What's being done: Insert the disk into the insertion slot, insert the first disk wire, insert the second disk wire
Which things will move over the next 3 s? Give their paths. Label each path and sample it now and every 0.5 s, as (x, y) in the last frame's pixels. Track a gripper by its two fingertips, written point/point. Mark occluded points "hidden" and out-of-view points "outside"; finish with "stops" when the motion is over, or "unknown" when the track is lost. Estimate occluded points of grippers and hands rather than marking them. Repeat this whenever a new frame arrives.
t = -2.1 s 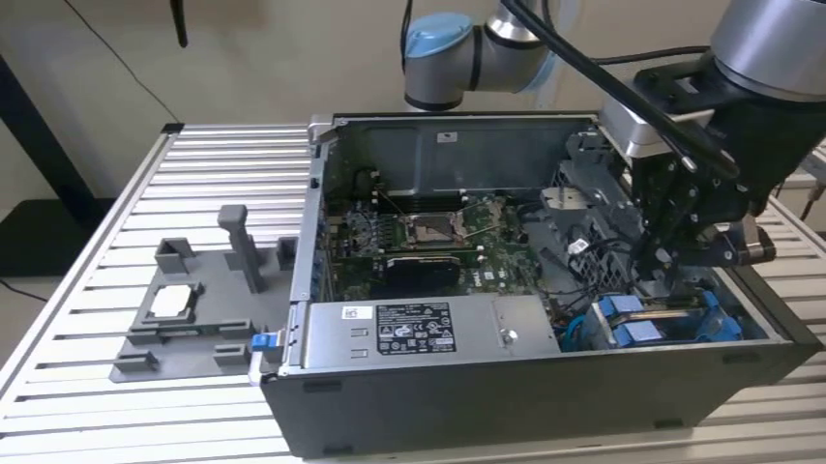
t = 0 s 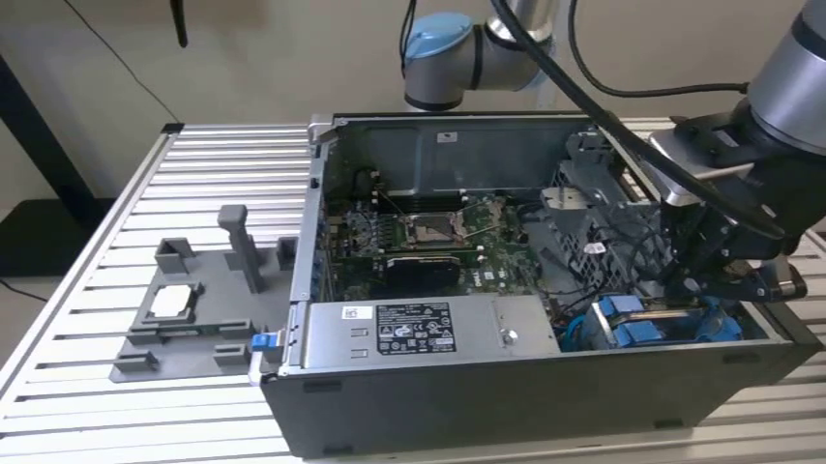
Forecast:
gripper: (672, 283)/(676, 289) (662, 282)/(666, 287) (660, 285)/(664, 290) (661, 285)/(665, 291) (659, 288)/(663, 294) (657, 292)/(660, 298) (657, 284)/(665, 297)

